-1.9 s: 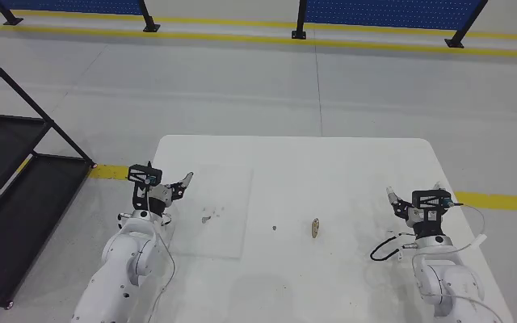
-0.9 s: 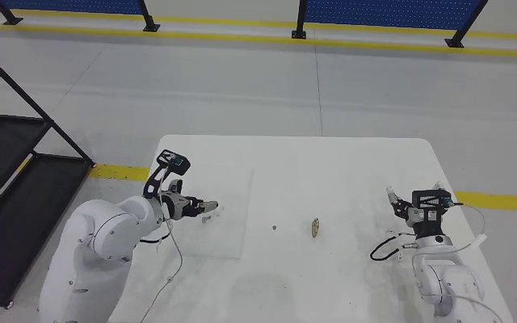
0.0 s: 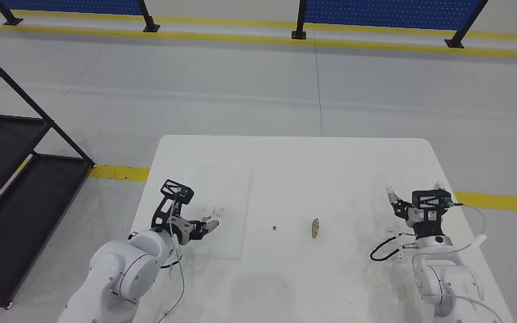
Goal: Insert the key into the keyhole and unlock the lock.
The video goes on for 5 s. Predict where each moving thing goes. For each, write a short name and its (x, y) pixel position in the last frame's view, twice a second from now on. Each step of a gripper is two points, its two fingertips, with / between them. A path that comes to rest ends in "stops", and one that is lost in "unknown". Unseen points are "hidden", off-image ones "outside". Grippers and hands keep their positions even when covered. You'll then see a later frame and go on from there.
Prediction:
small silver key: (206, 219) (206, 219) (206, 219) (206, 218) (206, 217) (208, 215) (211, 211) (201, 208) (200, 202) (201, 196) (201, 192)
robot's left gripper: (179, 207)/(221, 225) (194, 214)/(215, 223) (199, 218)/(212, 223) (203, 218)/(209, 221) (207, 219)/(207, 219) (206, 215)/(207, 215) (210, 207)/(210, 207) (199, 209)/(199, 209) (196, 195)/(195, 195) stops
robot's right gripper: (383, 190)/(438, 186) (383, 190)/(438, 186) (383, 190)/(438, 186) (383, 190)/(438, 186) (383, 190)/(438, 186) (383, 190)/(438, 186) (383, 190)/(438, 186) (383, 190)/(438, 186) (383, 190)/(438, 186) (383, 190)/(438, 186) (369, 186)/(422, 176)

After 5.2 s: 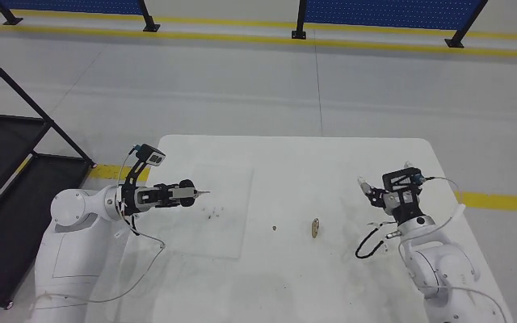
robot's right gripper: (354, 182)/(407, 167) (319, 197)/(370, 170) (293, 210)/(339, 188) (295, 214)/(341, 191) (288, 226)/(332, 206) (292, 234)/(334, 211) (293, 234)/(334, 212) (297, 232)/(340, 213) (293, 236)/(333, 219) (303, 231)/(322, 223) (315, 228)/(316, 228)

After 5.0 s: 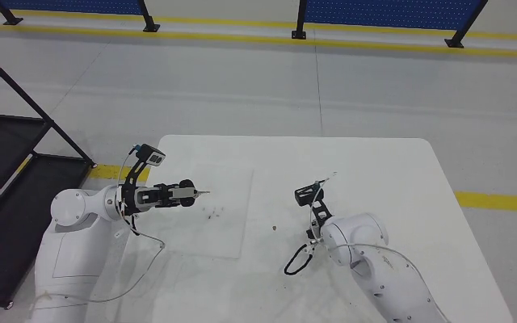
small silver key: (201, 192) (201, 192) (201, 192) (201, 192) (201, 192) (201, 192) (214, 209) (233, 216) (252, 209) (269, 203) (270, 204)
brass padlock: hidden (315, 216) (307, 212) (307, 203) (312, 193) (311, 196) (311, 196) (311, 196) (311, 196) (311, 197) (306, 201)
robot's left gripper: (197, 191)/(197, 191) (197, 191)/(197, 191) (197, 191)/(197, 191) (197, 191)/(197, 191) (197, 191)/(197, 191) (197, 191)/(197, 191) (204, 199)/(204, 199) (226, 221)/(226, 221) (249, 205)/(248, 205) (266, 201)/(266, 201) (266, 199)/(266, 199)
robot's right gripper: (315, 228)/(316, 228) (313, 218)/(314, 217) (297, 210)/(298, 210) (301, 199)/(301, 200) (306, 190)/(306, 190) (305, 193)/(305, 193) (305, 193)/(305, 193) (305, 193)/(305, 193) (305, 193)/(305, 193) (305, 193)/(305, 193) (300, 197)/(300, 197)

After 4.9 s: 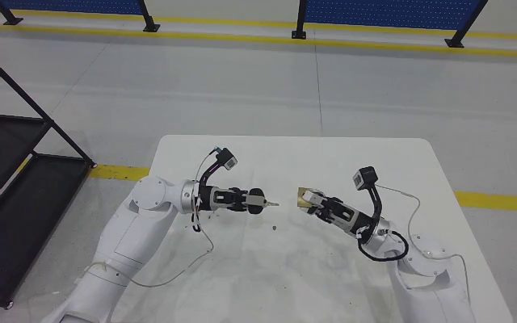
small silver key: (270, 203) (269, 208) (268, 214) (271, 211) (271, 211) (272, 211) (268, 208) (261, 206) (259, 205) (257, 198) (255, 194)
brass padlock: (309, 198) (296, 213) (292, 216) stops
robot's left gripper: (267, 201)/(267, 201) (266, 206)/(266, 206) (265, 212)/(265, 212) (267, 209)/(267, 209) (268, 208)/(268, 208) (269, 210)/(269, 210) (263, 204)/(263, 204) (259, 204)/(259, 204) (254, 205)/(254, 205) (252, 199)/(253, 200) (254, 194)/(254, 195)
robot's right gripper: (302, 195)/(302, 196) (289, 210)/(289, 210) stops

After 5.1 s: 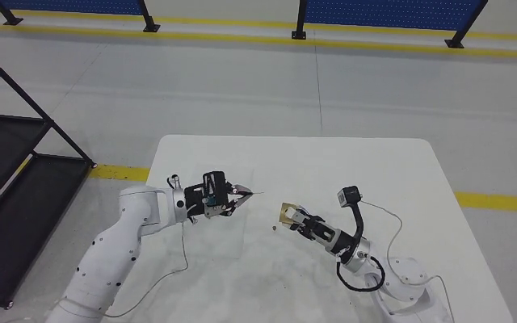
small silver key: (255, 193) (257, 196) (258, 198) (260, 199) (254, 206) (255, 212) (260, 215) (262, 214) (259, 212) (260, 214) (264, 213)
robot's left gripper: (254, 194)/(254, 195) (261, 190)/(261, 190) (256, 197)/(256, 198) (257, 201)/(257, 201) (250, 208)/(250, 209) (252, 215)/(252, 215) (256, 217)/(256, 217) (258, 217)/(258, 217) (254, 215)/(254, 215) (256, 217)/(257, 217) (260, 215)/(260, 215)

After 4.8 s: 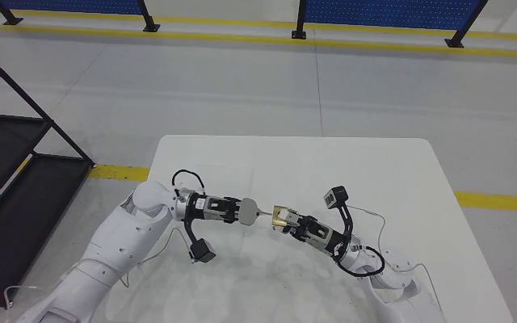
robot's left gripper: (259, 216)/(259, 216) (261, 215)/(261, 215) (261, 214)/(261, 214) (264, 215)/(264, 215) (267, 216)/(267, 216) (259, 192)/(261, 213) (256, 165)/(252, 220) (260, 165)/(255, 222) (259, 179)/(248, 235) (256, 186)/(249, 222) (257, 181)/(252, 209)

